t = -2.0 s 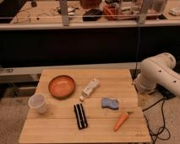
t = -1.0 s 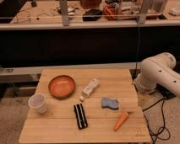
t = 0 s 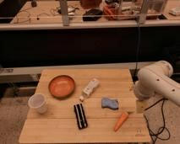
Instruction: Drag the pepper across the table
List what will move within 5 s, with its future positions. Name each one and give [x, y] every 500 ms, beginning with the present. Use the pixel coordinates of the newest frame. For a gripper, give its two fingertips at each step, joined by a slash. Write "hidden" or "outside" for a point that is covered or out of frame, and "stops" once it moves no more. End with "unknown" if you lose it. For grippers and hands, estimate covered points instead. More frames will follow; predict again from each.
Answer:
robot's right gripper: [139, 114]/[132, 93] [139, 118]/[131, 96] [137, 122]/[128, 100] [138, 126]/[127, 104] [138, 128]/[127, 106] [137, 129]/[125, 108] [135, 131]/[122, 110] [134, 131]/[121, 111] [133, 132]/[120, 112] [133, 132]/[119, 113] [133, 133]/[119, 114]

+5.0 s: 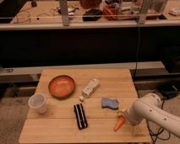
orange toy carrot: [121, 121] [121, 121] [123, 124] [124, 125] [124, 125] [123, 125] [122, 125] [121, 125] [120, 125] [117, 125] [115, 125]
robot's right gripper: [133, 133]/[119, 114] [132, 133]/[120, 115] [129, 129]/[123, 120] [127, 127]/[124, 122] [127, 126]/[126, 125] [126, 126]/[125, 124] [125, 126]/[124, 124] [122, 125]/[121, 124] [120, 125]/[119, 124] [118, 125]/[117, 124] [115, 125]/[114, 124]

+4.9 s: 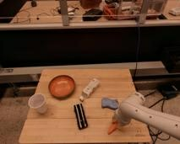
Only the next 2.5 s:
orange toy carrot: [115, 125] [112, 125] [111, 125] [110, 124] [109, 123] [109, 122]
robot's right gripper: [116, 125]/[115, 124] [113, 124]/[112, 123] [111, 123]/[110, 122] [110, 122]/[109, 121] [110, 121]/[109, 120] [109, 120]/[108, 119]

